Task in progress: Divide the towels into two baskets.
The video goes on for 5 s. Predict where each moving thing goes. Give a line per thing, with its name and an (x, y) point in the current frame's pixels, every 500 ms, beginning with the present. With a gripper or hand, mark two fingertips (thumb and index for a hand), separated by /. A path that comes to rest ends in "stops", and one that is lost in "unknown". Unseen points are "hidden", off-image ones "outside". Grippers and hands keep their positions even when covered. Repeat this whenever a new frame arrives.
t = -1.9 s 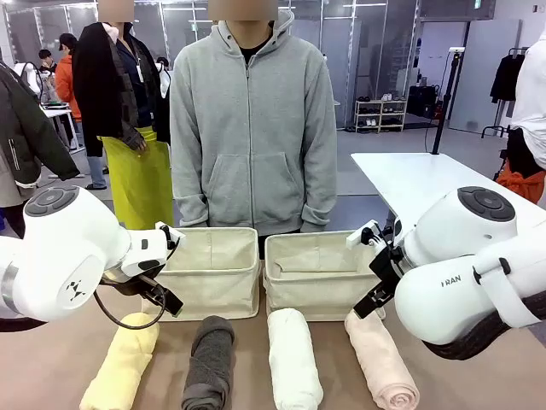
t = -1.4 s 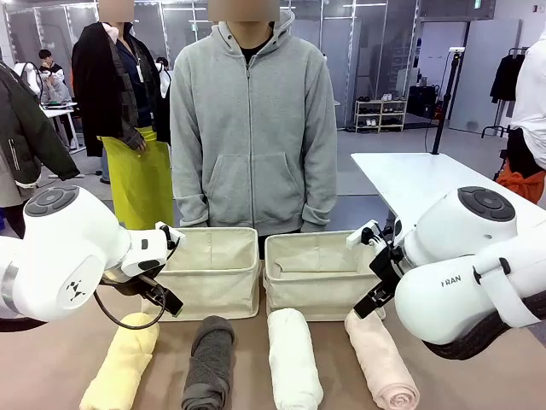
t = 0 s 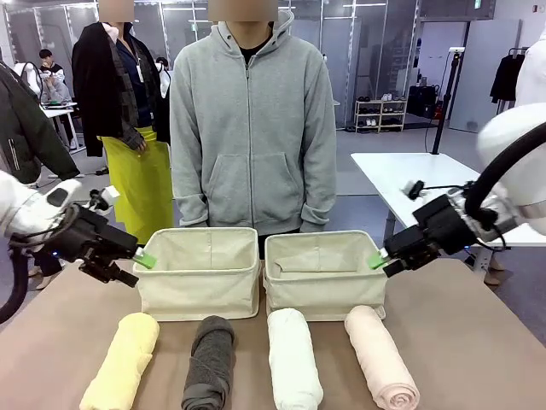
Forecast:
hand on the left: outside outside outside outside (225, 219)/(222, 226) (223, 214)/(214, 226) (222, 211)/(210, 228) (219, 212)/(210, 231) (205, 213)/(198, 233) (204, 215)/(197, 235) (206, 216)/(198, 237)
robot's left gripper: (151, 262)/(137, 280) (78, 251)/(75, 281) outside outside outside outside outside outside outside (16, 251)/(4, 283) (72, 265)/(46, 292)
robot's right gripper: (385, 273)/(371, 261) (464, 268)/(459, 242) outside outside stops

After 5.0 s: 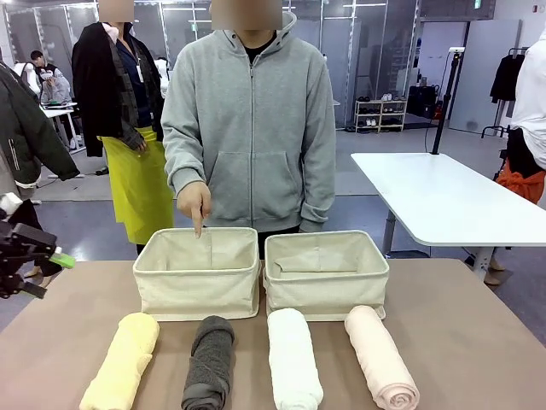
rolled yellow towel: (121, 366) (121, 366) (121, 366) (121, 366) (121, 366) (121, 366) (122, 365) (124, 364) (95, 337) (70, 325) (69, 327)
hand on the left: (206, 216)/(198, 237) (207, 217)/(199, 239) (208, 218)/(199, 240) (209, 218)/(200, 241) (209, 220)/(200, 243) (210, 221)/(200, 244) (209, 222)/(199, 245) (207, 223)/(196, 246) stops
robot's left gripper: (72, 265)/(46, 292) (92, 271)/(61, 295) (110, 286)/(75, 305) (129, 314)/(92, 328) (137, 335)/(98, 346) (146, 351)/(106, 360) (143, 361)/(117, 366) (142, 357)/(121, 361) (114, 330)/(98, 329) (92, 322)/(87, 311) (86, 332)/(88, 318)

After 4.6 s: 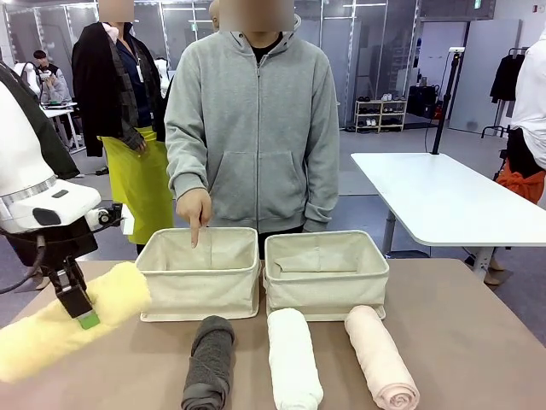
rolled yellow towel: (70, 323) (73, 323) (93, 301) (145, 260) (184, 236) (194, 242) (197, 241) (200, 244) (211, 272) stops
hand on the left: (205, 225)/(194, 248) (204, 225)/(193, 248) (205, 225)/(194, 247) (207, 221)/(197, 243) (207, 221)/(197, 239) (201, 225)/(192, 236) outside outside outside outside outside
robot's left gripper: (91, 323)/(89, 312) (86, 331)/(88, 318) (103, 317)/(107, 302) (167, 259)/(172, 247) (199, 237)/(203, 228) (204, 247)/(208, 239) (206, 246)/(209, 238) (205, 249)/(212, 232) stops

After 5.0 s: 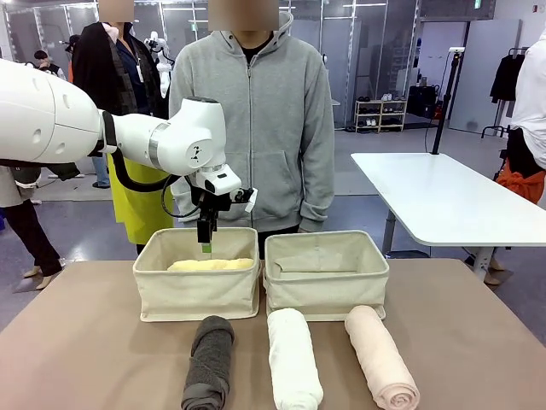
hand on the left: outside outside outside outside outside outside (223, 208)/(212, 223) (223, 214)/(212, 233) (223, 215)/(212, 237) (217, 213)/(207, 233) (211, 215)/(204, 236)
robot's left gripper: (207, 249)/(214, 229) (209, 231)/(211, 217) (187, 225)/(184, 230) (129, 264)/(125, 280) (35, 277)/(40, 310) (39, 288)/(43, 322) (38, 285)/(42, 319) (38, 285)/(42, 319) (38, 285)/(42, 319) (49, 287)/(52, 320) (140, 303)/(129, 334)

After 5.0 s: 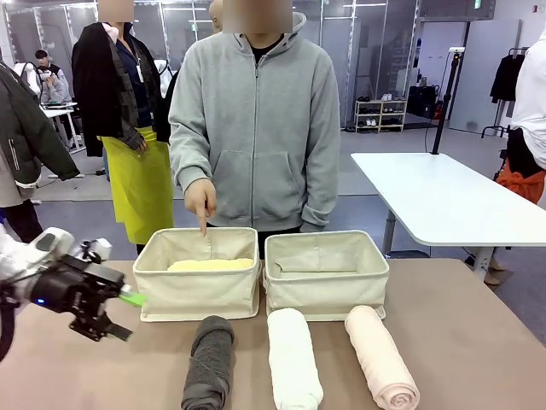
rolled dark gray towel: (209, 367) (209, 367) (209, 367) (209, 367) (210, 367) (203, 357) (173, 330) (160, 320) (168, 290) (179, 247) (193, 240)
hand on the left: (211, 215)/(204, 236) (211, 218)/(204, 239) (211, 221)/(205, 242) (212, 221)/(206, 243) (213, 221)/(207, 243) (214, 221)/(207, 243) (214, 221)/(206, 243) (212, 221)/(205, 242) (211, 219)/(203, 241) (211, 218)/(204, 238) (214, 212)/(207, 225)
robot's left gripper: (140, 303)/(129, 334) (199, 324)/(172, 352) (212, 339)/(181, 363) (222, 362)/(195, 380) (217, 369)/(207, 376) (217, 357)/(204, 366) (172, 332)/(159, 330) (157, 328)/(152, 318) (160, 316)/(156, 306) (169, 241)/(170, 232) (187, 244)/(188, 237)

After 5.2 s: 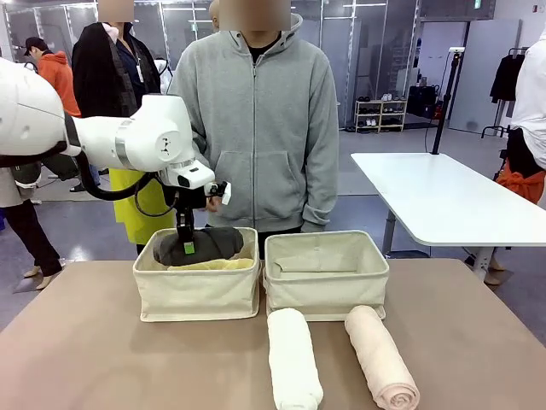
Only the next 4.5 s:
rolled dark gray towel: (199, 246) (200, 254) (200, 261) (200, 260) (200, 260) hidden hidden hidden hidden hidden
robot's left gripper: (191, 250)/(192, 243) (192, 257)/(194, 242) (195, 254)/(196, 237) (195, 256)/(197, 240) (196, 255)/(197, 238) (184, 229)/(180, 224) (122, 215)/(120, 232) (35, 248)/(40, 275) (9, 288)/(9, 319) (11, 280)/(11, 311)

